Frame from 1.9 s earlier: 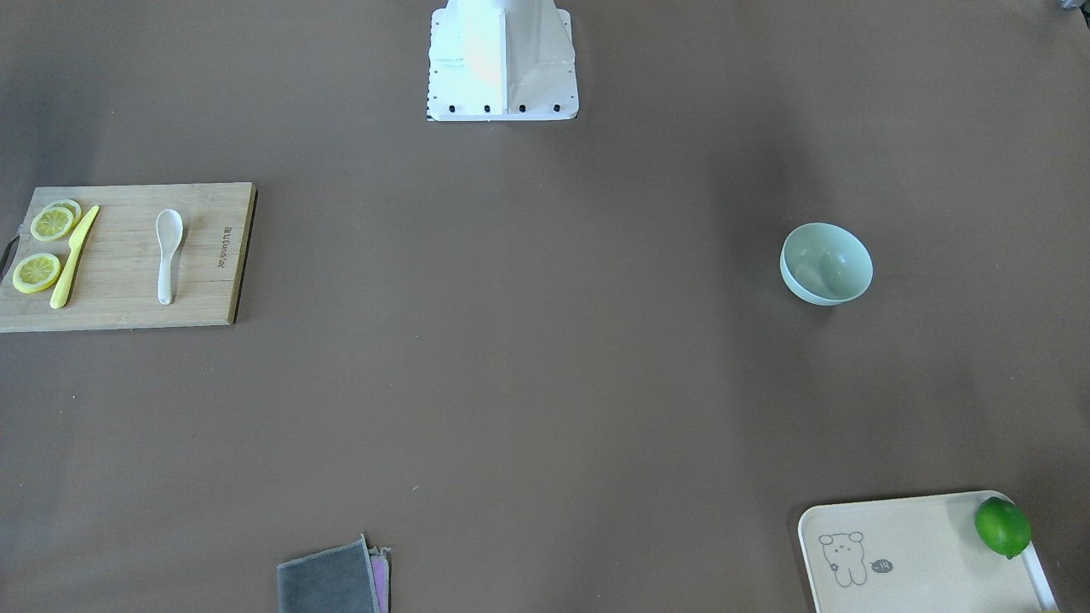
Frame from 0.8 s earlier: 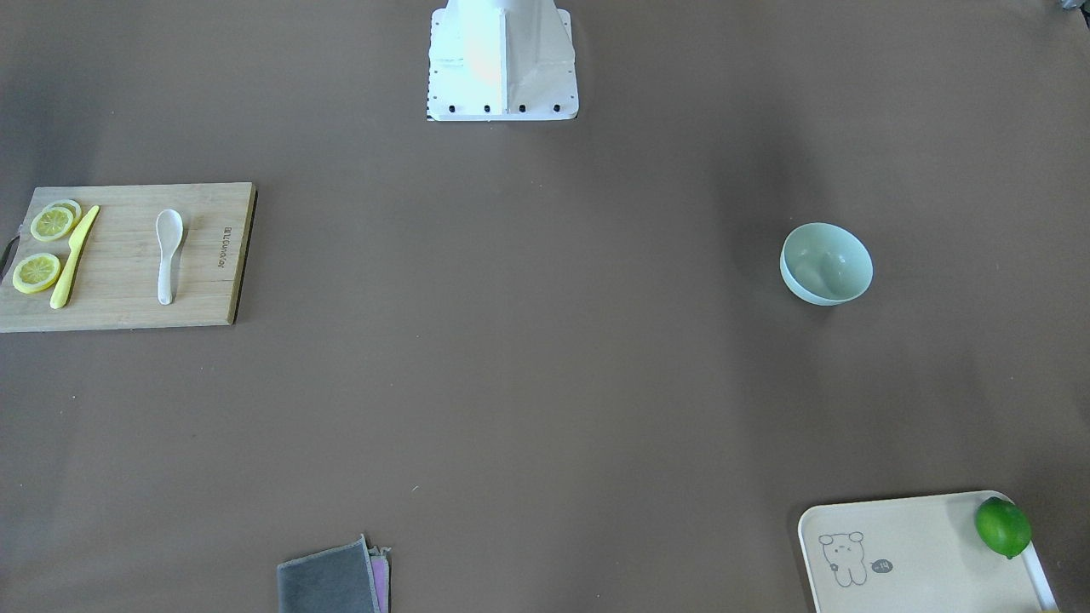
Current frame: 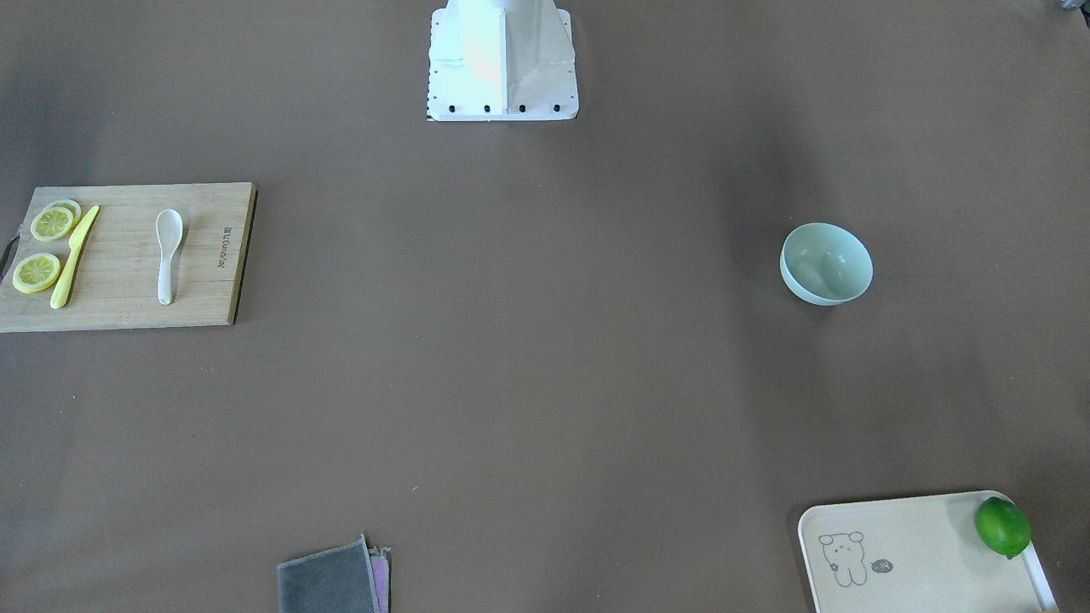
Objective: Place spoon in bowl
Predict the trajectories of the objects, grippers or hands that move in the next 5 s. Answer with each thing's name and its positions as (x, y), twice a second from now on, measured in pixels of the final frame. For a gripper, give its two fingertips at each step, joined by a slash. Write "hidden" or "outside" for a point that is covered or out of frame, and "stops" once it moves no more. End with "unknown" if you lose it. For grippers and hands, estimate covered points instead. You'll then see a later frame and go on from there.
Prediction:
pale green bowl: (826, 264) (826, 264) (826, 264) (826, 264) (826, 264) (826, 264) (826, 264) (819, 260) (803, 254) (671, 237) (576, 224)
robot's left gripper: outside outside outside outside/(1085, 205) (1011, 253)/(952, 238) (920, 264)/(864, 249) (900, 271)/(847, 257) (879, 271)/(843, 261) (850, 266)/(847, 266) (740, 250)/(737, 249) (597, 226)/(594, 226)
robot's right gripper: outside outside outside outside outside outside outside outside outside (42, 227)/outside (142, 238)/(81, 250)

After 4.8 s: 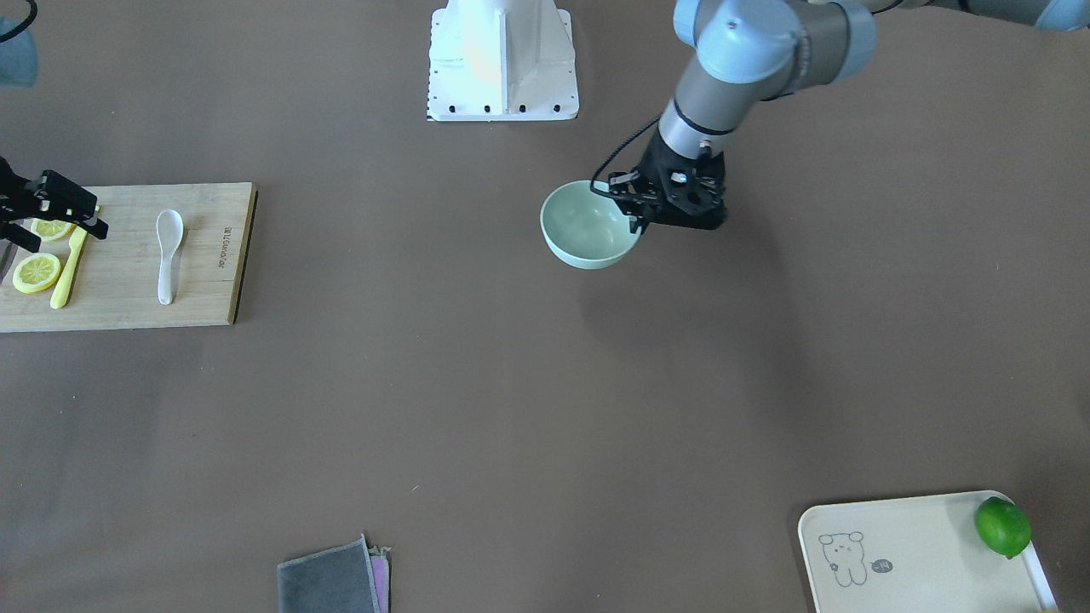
pale green bowl: (589, 225) (558, 223) (527, 222) (514, 222) stops
white spoon: (169, 250) (169, 250) (169, 250) (172, 250) (178, 250) (190, 246) (278, 234) (430, 215) (475, 227) (507, 243) (508, 243)
robot's left gripper: (642, 233)/(639, 233) (571, 227)/(569, 226) (561, 230)/(558, 229) (558, 227)/(554, 226) (574, 228)/(533, 224) (580, 224)/(527, 220) (641, 230)/(585, 222) (795, 262)/(735, 247) (874, 273)/(810, 257) (902, 275)/(837, 260) (1037, 277)/(964, 257)
robot's right gripper: (102, 233)/(40, 246) (173, 240)/(113, 252) (202, 251)/(143, 263) (199, 261)/(158, 269) (190, 260)/(183, 262) (189, 256)/(184, 257) (270, 253)/(266, 253) (434, 223)/(429, 224) (505, 220)/(501, 219) (507, 236)/(484, 235) (351, 248)/(288, 247)

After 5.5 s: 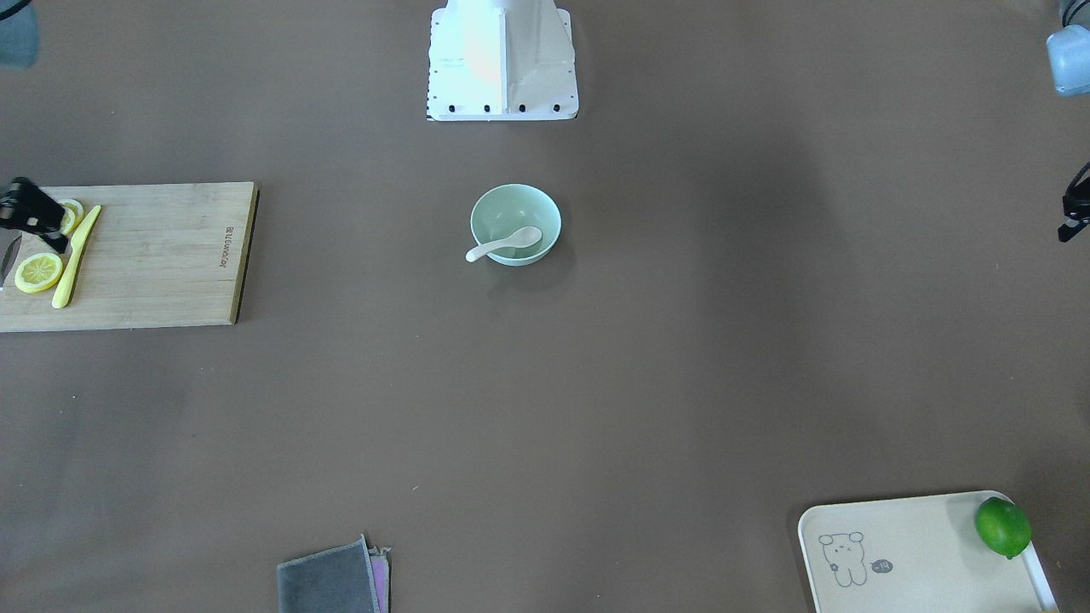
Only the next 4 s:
robot's left gripper: outside/(1068, 235) outside outside/(1088, 194) outside outside outside outside outside outside
robot's right gripper: (64, 249)/outside outside outside outside outside outside outside outside outside

